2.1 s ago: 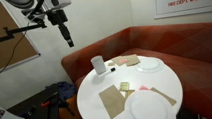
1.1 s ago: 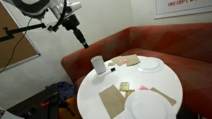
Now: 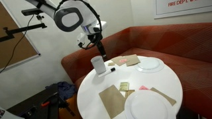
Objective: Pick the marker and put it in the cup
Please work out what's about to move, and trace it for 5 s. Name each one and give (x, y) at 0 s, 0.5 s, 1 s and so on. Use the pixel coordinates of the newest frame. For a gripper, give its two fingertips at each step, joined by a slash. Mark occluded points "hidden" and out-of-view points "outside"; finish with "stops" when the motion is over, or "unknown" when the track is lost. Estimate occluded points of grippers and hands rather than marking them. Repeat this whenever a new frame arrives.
white marker with black cap: (107, 72) (107, 72) (107, 72) (107, 72) (107, 72) (108, 73) (108, 73) (111, 70) (113, 62) (105, 56) (95, 49)
gripper: (106, 58)/(103, 52) (113, 61)/(110, 55) (114, 66)/(112, 60) (114, 69)/(111, 63) (115, 72)/(112, 66) (116, 72)/(114, 69) (116, 71)/(115, 70) (120, 68)/(119, 67) (123, 60)/(122, 58) (117, 51)/(116, 50) (104, 43)/(103, 43)

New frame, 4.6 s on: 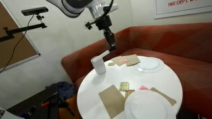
white marker with black cap: (104, 55) (92, 47) (92, 49) (99, 46) (101, 43) (101, 41) (101, 40) (97, 43) (93, 45) (92, 44) (92, 44)
gripper: (115, 50)/(113, 49) (103, 41)/(102, 41) (104, 44)/(103, 43) (110, 40)/(108, 39) (108, 36)/(106, 35) (105, 32)/(103, 32) (103, 30)/(100, 30) (95, 34)/(92, 35) (91, 35)/(88, 36) (89, 34)/(87, 36) (86, 35)/(84, 36)

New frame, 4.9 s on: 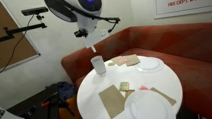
white marker with black cap: (91, 44) (92, 44) (93, 44) (94, 46) (95, 52) (96, 58) (97, 63) (97, 65) stops
gripper: (87, 35)/(84, 36) (87, 35)/(85, 37) (90, 35)/(87, 37) (90, 37)/(88, 39) (91, 41)/(89, 42) (92, 44)/(90, 46) (93, 49)/(90, 50) (96, 50)/(88, 53) (96, 45)/(85, 49) (92, 33)/(81, 38) (88, 24)/(77, 29)

